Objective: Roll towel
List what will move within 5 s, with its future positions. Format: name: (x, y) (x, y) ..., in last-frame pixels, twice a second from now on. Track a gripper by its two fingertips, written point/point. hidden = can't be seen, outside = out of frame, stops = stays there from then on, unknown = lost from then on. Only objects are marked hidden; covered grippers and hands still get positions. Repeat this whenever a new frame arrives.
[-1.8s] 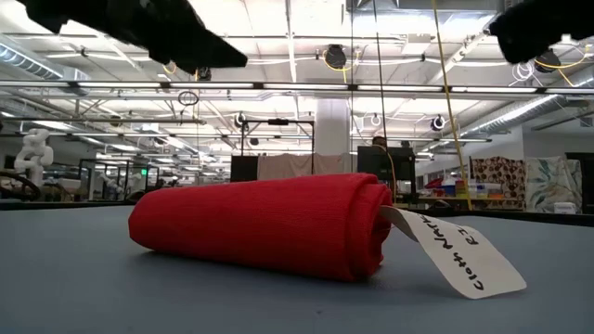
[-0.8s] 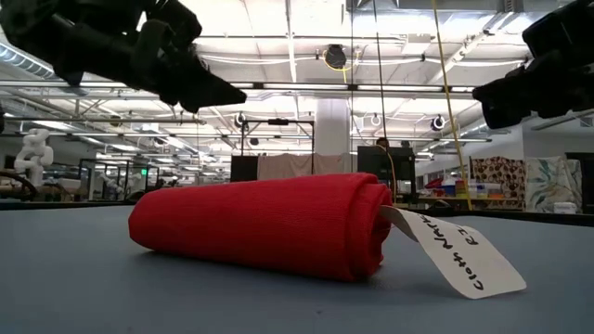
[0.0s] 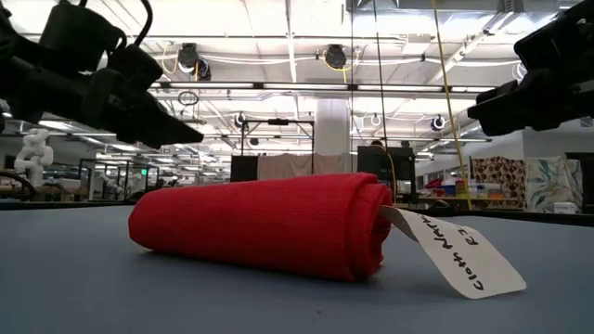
robot's left gripper: (202, 135)/(202, 134) (188, 138)/(188, 138) (183, 124)/(183, 124) (175, 118)/(175, 118) (164, 118)/(164, 118) (157, 106)/(157, 106) (156, 105)/(156, 105) (154, 98)/(154, 98) (149, 86)/(148, 86) (146, 79)/(146, 79) (148, 87)/(148, 87)
robot's right gripper: (465, 117)/(465, 117) (474, 109)/(474, 109) (489, 75)/(489, 75) (473, 85)/(473, 85) stops

